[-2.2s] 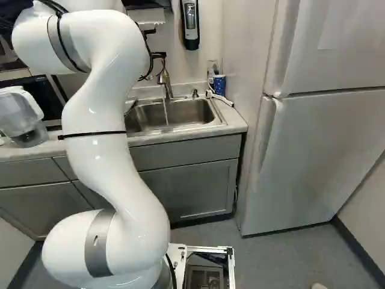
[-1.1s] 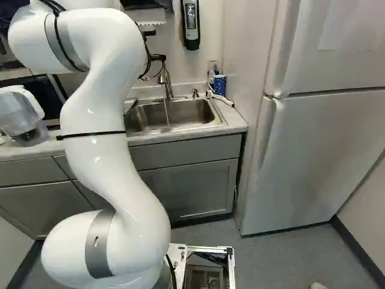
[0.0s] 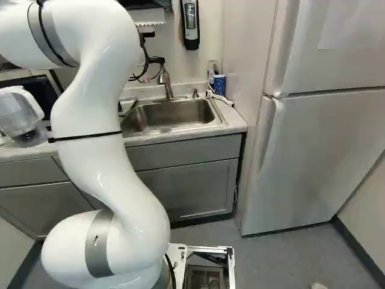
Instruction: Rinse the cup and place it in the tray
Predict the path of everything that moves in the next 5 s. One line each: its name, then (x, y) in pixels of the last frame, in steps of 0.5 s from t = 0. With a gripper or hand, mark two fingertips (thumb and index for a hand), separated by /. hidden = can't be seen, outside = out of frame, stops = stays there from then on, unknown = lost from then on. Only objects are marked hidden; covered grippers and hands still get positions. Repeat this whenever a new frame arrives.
robot gripper: (139, 64)/(162, 64) (139, 64)/(162, 64) (140, 62)/(165, 62) (141, 63)/(169, 63) (143, 65)/(173, 64) (144, 74)/(175, 73) (145, 89)/(176, 88) (144, 101)/(175, 100) stops

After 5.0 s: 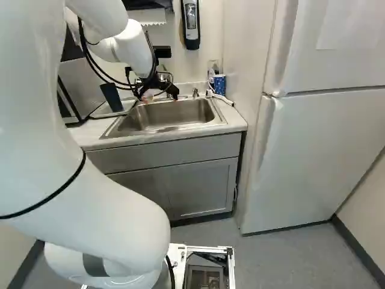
metal faucet handle: (164, 68) (169, 67) (179, 65) (183, 64) (186, 64) stops
robot gripper: (144, 102)/(175, 101) (144, 102)/(175, 101) (144, 102)/(175, 101) (144, 102)/(175, 101) (144, 102)/(175, 101) (144, 102)/(175, 101) (145, 102)/(175, 101) (146, 104)/(177, 103) (148, 107)/(179, 106) (151, 111)/(182, 112) (154, 118)/(185, 119)
human hand on the left: outside outside outside outside outside outside outside outside outside (383, 182)/(381, 189) (375, 177)/(374, 185)

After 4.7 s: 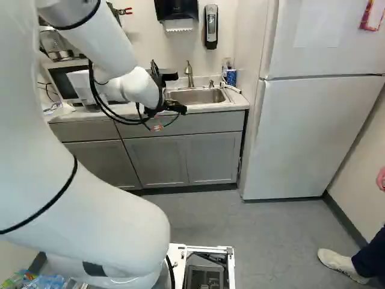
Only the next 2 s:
robot gripper: (152, 113)/(183, 114) (155, 121)/(186, 122) (158, 128)/(188, 129) (159, 135)/(190, 136) (160, 138)/(190, 138)
human hand on the left: (383, 182)/(381, 189) (370, 174)/(369, 182) (360, 165)/(358, 176) (357, 161)/(351, 172) (357, 162)/(351, 172)
human hand on the right: outside outside (374, 179)/(370, 189) (368, 175)/(363, 186) (368, 175)/(363, 186)

